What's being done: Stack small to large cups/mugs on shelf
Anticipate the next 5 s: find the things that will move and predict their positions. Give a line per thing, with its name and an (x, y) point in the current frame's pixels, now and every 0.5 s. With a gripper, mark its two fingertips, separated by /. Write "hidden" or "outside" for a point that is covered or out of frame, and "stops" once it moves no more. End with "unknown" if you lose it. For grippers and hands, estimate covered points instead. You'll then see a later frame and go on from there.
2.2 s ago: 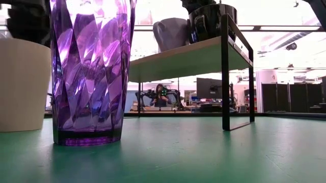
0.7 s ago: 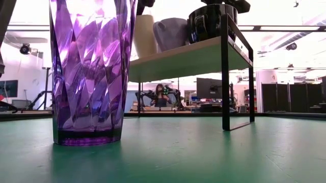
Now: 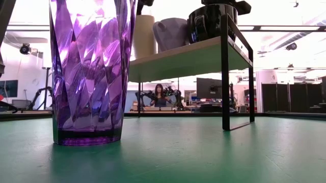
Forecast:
left gripper: (133, 24)/(138, 24) (134, 24)/(139, 24) (135, 26)/(140, 25) (136, 27)/(142, 26) (120, 26)/(131, 25) (94, 23)/(109, 22) (75, 19)/(94, 18) (71, 13)/(90, 14) (73, 12)/(91, 15) (77, 16)/(91, 21) (81, 23)/(90, 28)
right gripper: (212, 22)/(221, 24) (212, 22)/(221, 24) (213, 22)/(221, 24) (214, 22)/(222, 24) (214, 21)/(222, 24) (214, 22)/(223, 24) (216, 20)/(226, 22) (220, 13)/(233, 18) (228, 12)/(239, 17) (236, 19)/(246, 24) (243, 24)/(251, 30)

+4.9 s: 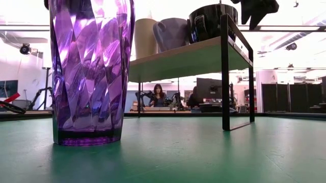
translucent purple tumbler: (91, 67) (91, 67) (85, 48) (94, 28) (107, 28) (116, 35) (123, 40) stops
left gripper: (80, 19)/(91, 25) (84, 36)/(88, 40) (82, 21)/(85, 24) (87, 10)/(91, 10) (97, 13)/(101, 11) (106, 20)/(110, 18) (113, 26)/(117, 24) (113, 27)/(117, 25) stops
right gripper: (243, 24)/(251, 30) (242, 22)/(251, 29) (243, 21)/(251, 28) (241, 21)/(249, 28) (239, 22)/(248, 28) stops

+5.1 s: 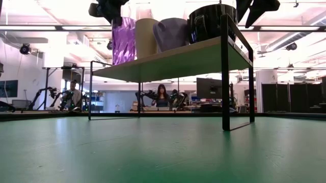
left gripper: (114, 27)/(120, 26) (111, 21)/(116, 18) (102, 0)/(106, 3) outside outside outside outside (66, 7)/(73, 16) (71, 23)/(77, 31) (73, 35)/(79, 43) (76, 43)/(81, 50)
right gripper: (237, 21)/(247, 28) (237, 21)/(247, 28) (236, 22)/(244, 28) outside outside outside outside outside outside (270, 11)/(260, 22) (265, 28)/(257, 44)

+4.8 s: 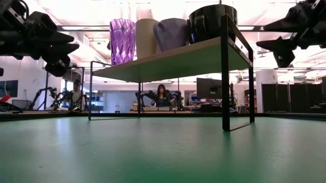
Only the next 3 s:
left gripper: (74, 38)/(79, 46) (78, 50)/(83, 56) (79, 55)/(84, 62) stops
right gripper: (263, 28)/(256, 43) (268, 28)/(258, 45) (278, 25)/(262, 42) stops

